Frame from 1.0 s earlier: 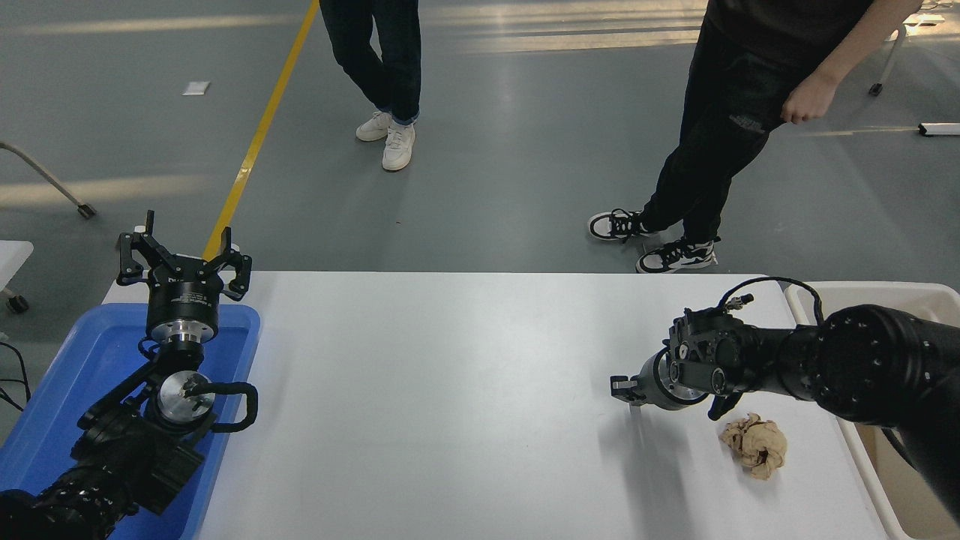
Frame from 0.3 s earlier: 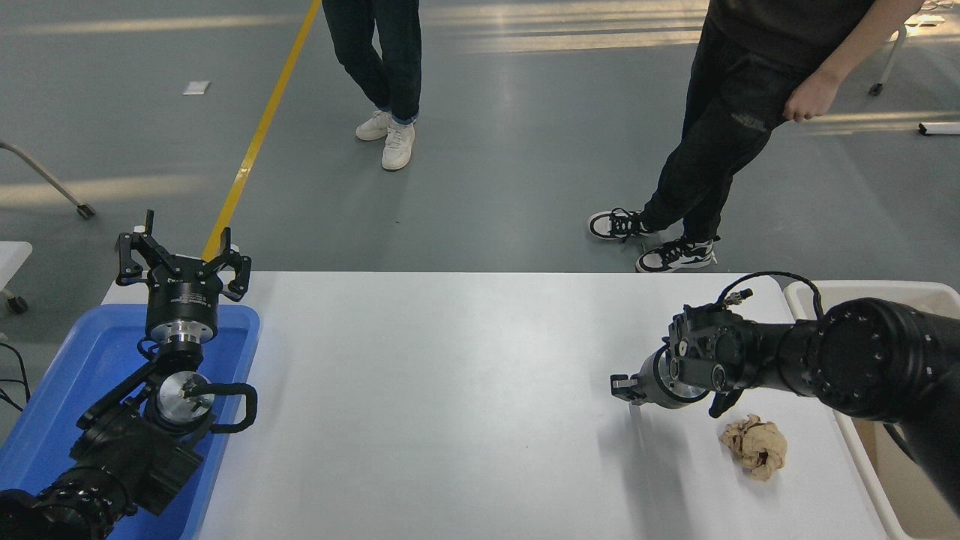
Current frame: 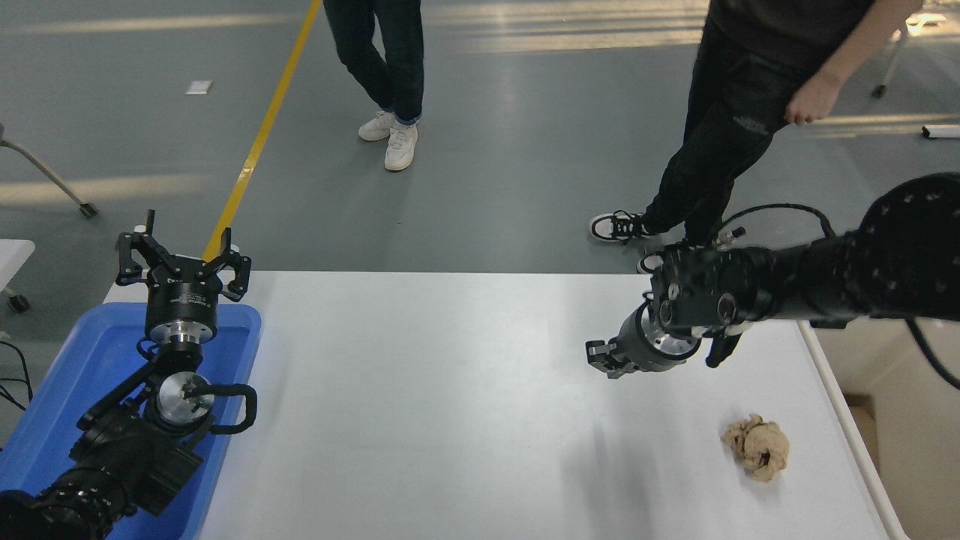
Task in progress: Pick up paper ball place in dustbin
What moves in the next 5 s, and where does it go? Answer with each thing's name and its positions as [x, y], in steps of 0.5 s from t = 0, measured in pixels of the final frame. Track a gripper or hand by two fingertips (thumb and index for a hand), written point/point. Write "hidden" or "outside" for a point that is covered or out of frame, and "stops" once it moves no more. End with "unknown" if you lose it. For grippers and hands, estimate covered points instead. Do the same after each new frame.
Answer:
crumpled brown paper ball: [756, 445] [756, 445] [756, 445] [756, 445] [756, 445] [756, 445] [756, 445] [755, 447] [798, 403] [826, 306] [886, 279]
human hand: [785, 120]/[794, 126] [783, 121]/[792, 127] [786, 123]/[796, 129] [789, 122]/[799, 128] [789, 118]/[798, 125] [785, 120]/[794, 126] [795, 113]/[804, 119] [887, 102]/[895, 108] [797, 67]/[804, 77] [933, 99]/[945, 108] outside
robot's right gripper: [605, 372]/[620, 372] [666, 300]/[740, 310] [709, 283]/[791, 287] [803, 354]/[885, 348] [783, 397]/[853, 397] [755, 414]/[819, 418] [738, 425]/[798, 431] [760, 438]/[760, 438] [813, 388]/[813, 388] [833, 297]/[833, 297] [917, 266]/[917, 266]

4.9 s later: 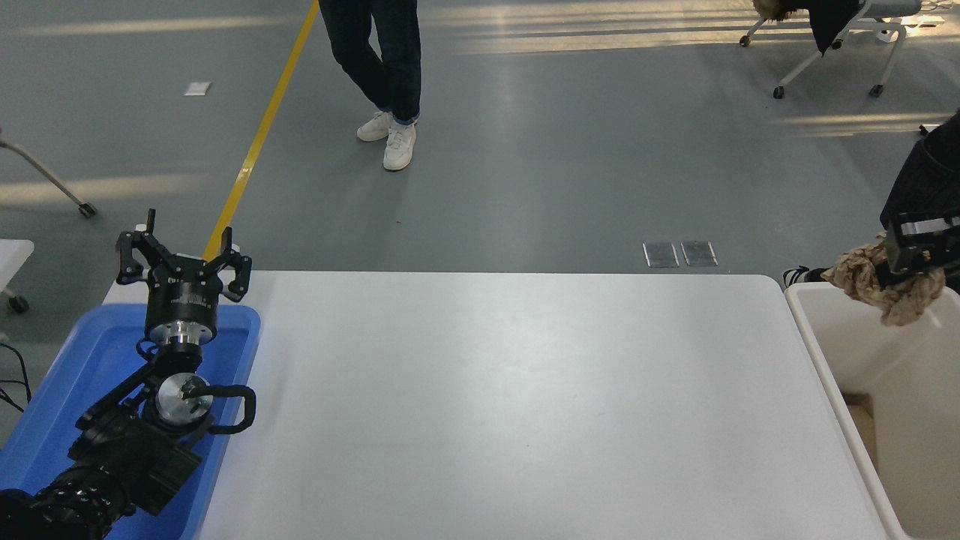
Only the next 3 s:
crumpled brown paper ball: [886, 279] hidden [958, 378] [946, 394] [897, 423] hidden hidden
robot's right gripper: [884, 272]/[884, 272] outside outside outside [902, 394]/outside [880, 335]/[956, 350] [770, 292]/[842, 303]

